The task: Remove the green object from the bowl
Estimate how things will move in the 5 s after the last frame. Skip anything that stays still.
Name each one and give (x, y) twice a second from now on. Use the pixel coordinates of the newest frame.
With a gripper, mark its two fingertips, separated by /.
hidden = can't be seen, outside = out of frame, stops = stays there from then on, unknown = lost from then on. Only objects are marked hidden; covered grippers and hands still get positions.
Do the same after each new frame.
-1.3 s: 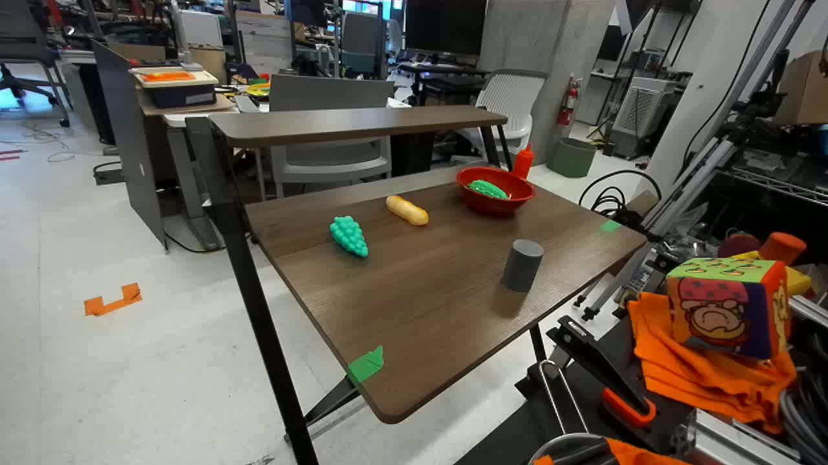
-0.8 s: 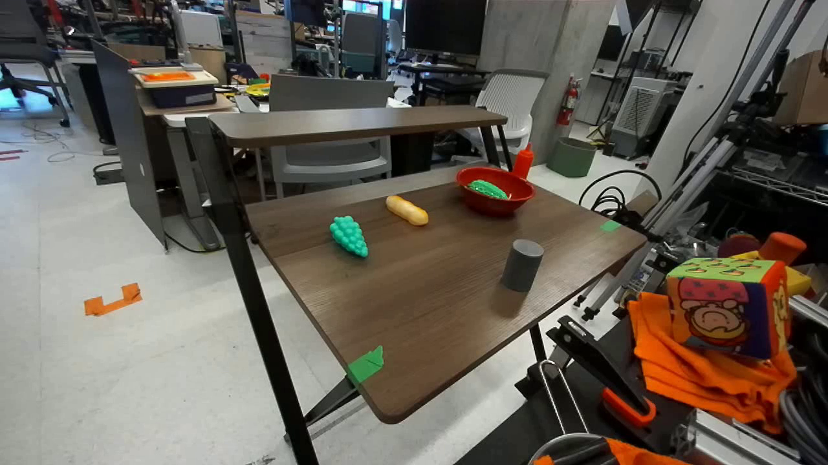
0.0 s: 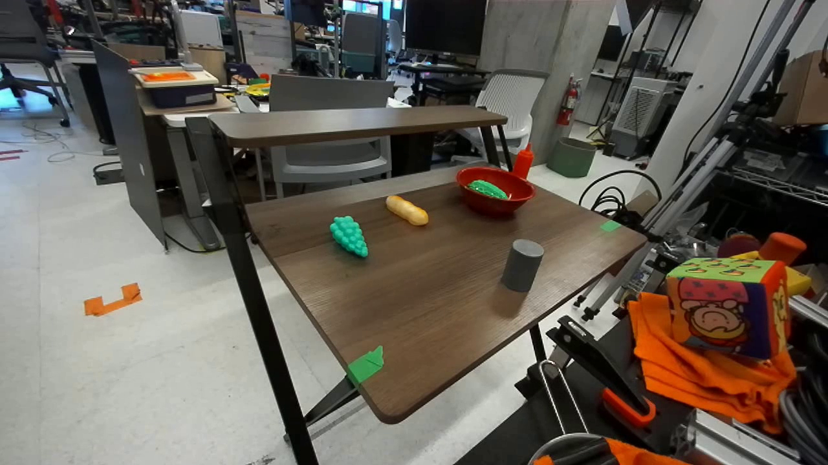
green toy vegetable: (488, 190) (488, 190) (488, 190) (488, 190) (488, 190) (488, 190) (487, 188) (487, 186) (478, 151) (490, 152) (498, 191)
gripper: outside (582, 1)/outside (548, 71)/(513, 74) (529, 115)/(497, 121) (529, 154)/(498, 160) (522, 181)/(491, 188) (513, 194)/(485, 202) (502, 199)/(488, 203) (489, 160)/(476, 165) (507, 150)/(495, 155) (516, 198)/(512, 210)

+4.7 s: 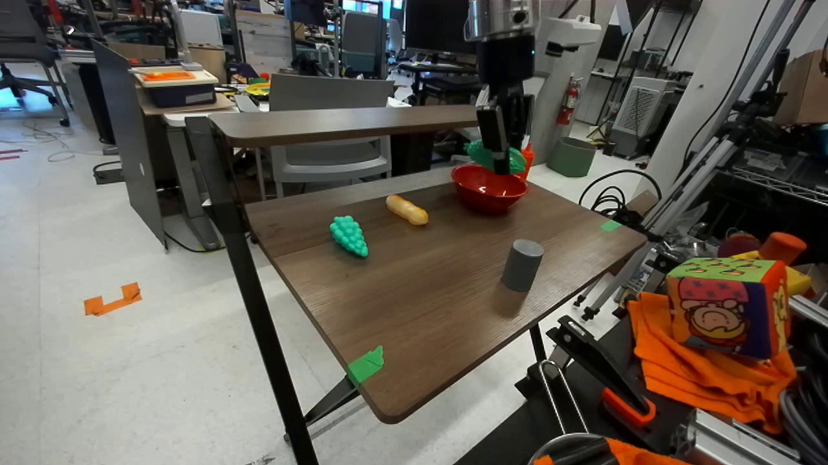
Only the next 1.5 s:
green toy vegetable: (497, 158) (498, 207) (497, 232) (500, 231)
gripper: (513, 165)/(503, 173) (516, 209)/(512, 223) (513, 233)/(510, 247) (519, 229)/(515, 251)

